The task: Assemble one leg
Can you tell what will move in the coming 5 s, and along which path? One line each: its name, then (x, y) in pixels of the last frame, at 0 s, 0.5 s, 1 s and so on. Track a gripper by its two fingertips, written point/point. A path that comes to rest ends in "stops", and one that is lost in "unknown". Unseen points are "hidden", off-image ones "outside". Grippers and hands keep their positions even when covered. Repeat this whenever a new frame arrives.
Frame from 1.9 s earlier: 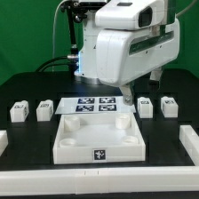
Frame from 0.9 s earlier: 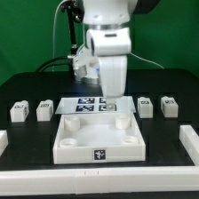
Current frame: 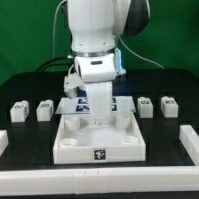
white square tabletop: (99, 138) (105, 141) (111, 143) (120, 147) (138, 152) (148, 151) (150, 151) stops
gripper: (99, 124)/(97, 117) (98, 121)/(97, 120) (98, 121)/(97, 120) (119, 128)/(119, 127) (135, 132)/(135, 130) (141, 132)/(141, 130) (141, 136)/(139, 127) (141, 140)/(138, 124) (143, 134)/(140, 118) (160, 112)/(169, 100) (158, 110)/(180, 100)

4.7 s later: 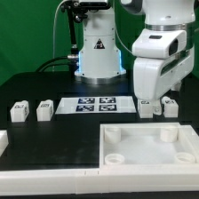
white table leg with tags: (169, 107) (169, 107) (169, 107) (169, 107) (169, 107) (171, 107) (172, 107) (174, 106) (172, 100) (169, 91) (167, 77)
gripper: (160, 112)/(174, 100) (159, 104)/(186, 97) (161, 105)/(190, 100) (162, 100)/(191, 98) (161, 101)/(190, 99) (166, 105)/(193, 103) (162, 108)/(188, 106) (169, 107)/(181, 106) (169, 107)/(181, 106) (161, 90)/(174, 88) (162, 79)/(175, 77)

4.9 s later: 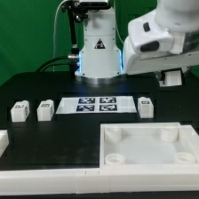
white table leg with tags: (170, 78) (155, 71) (156, 73) (165, 81) (176, 101) (180, 119) (184, 132) (188, 131) (186, 132) (185, 137) (185, 138)
gripper: (163, 79)/(177, 77) (147, 68)/(163, 65) (149, 65)/(167, 62) (159, 70)/(177, 68) (165, 94)/(184, 91) (171, 116)/(190, 113) (174, 124)/(193, 121) (180, 123)/outside (176, 124)/(194, 121) (175, 131)/(193, 128) (172, 133)/(196, 129)

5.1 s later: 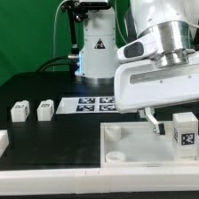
gripper: (166, 134)/outside (164, 134)/outside (158, 117)/outside (163, 125)/outside (165, 131)/outside (176, 128)/(195, 124) (177, 127)/(195, 131) (178, 125)/(189, 133) (177, 123)/outside (169, 128)/outside (167, 135)/outside

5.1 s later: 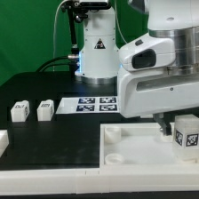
gripper: (167, 135)/outside (177, 131)/(197, 131) (186, 127)/(197, 134) (191, 127)/(197, 135) (181, 124)/outside (168, 129)/outside (170, 135)/outside (180, 131)/(197, 134) (190, 128)/(197, 136) (187, 124)/outside (169, 128)/outside

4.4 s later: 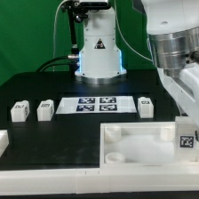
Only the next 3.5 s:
gripper: (191, 126)/outside (170, 127)/outside (166, 132)/outside (171, 134)/outside (181, 132)/outside (188, 132)/(195, 140) (192, 133)/(192, 141) (192, 129)/(192, 146)

